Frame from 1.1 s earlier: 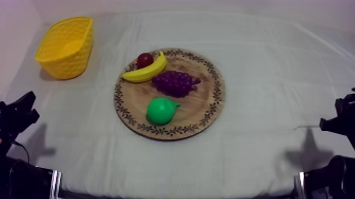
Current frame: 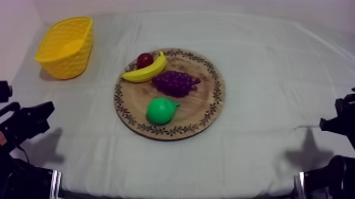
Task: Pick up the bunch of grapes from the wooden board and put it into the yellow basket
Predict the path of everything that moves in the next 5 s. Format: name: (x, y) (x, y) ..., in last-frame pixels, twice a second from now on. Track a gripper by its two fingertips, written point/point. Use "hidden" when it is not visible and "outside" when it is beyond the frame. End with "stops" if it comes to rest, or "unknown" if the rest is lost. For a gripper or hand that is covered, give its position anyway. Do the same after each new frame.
robot's left gripper: (52, 110)/(52, 110) (61, 91)/(61, 91) (89, 64)/(89, 64) (137, 60)/(137, 60) (163, 65)/(163, 65) (160, 56)/(167, 75) (160, 51)/(170, 84) (166, 57)/(176, 92) (169, 65)/(180, 97) (168, 70)/(180, 99) (167, 77)/(177, 97)

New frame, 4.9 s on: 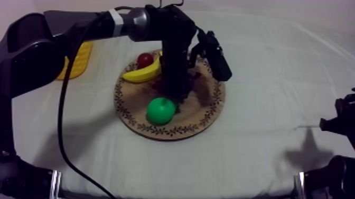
purple grape bunch: (176, 83) (177, 78) (172, 33) (133, 6) (75, 2) (70, 15) (65, 27) (64, 39) (69, 48) stops
robot's left gripper: (168, 77)/(177, 97) (169, 70)/(178, 91) (161, 30)/(174, 54) (123, 9)/(140, 23) (68, 6)/(87, 10) (43, 14)/(62, 14) (49, 30)/(67, 29) (54, 42)/(74, 41) (50, 39)/(76, 37) (42, 29)/(59, 27) (30, 34)/(35, 33)

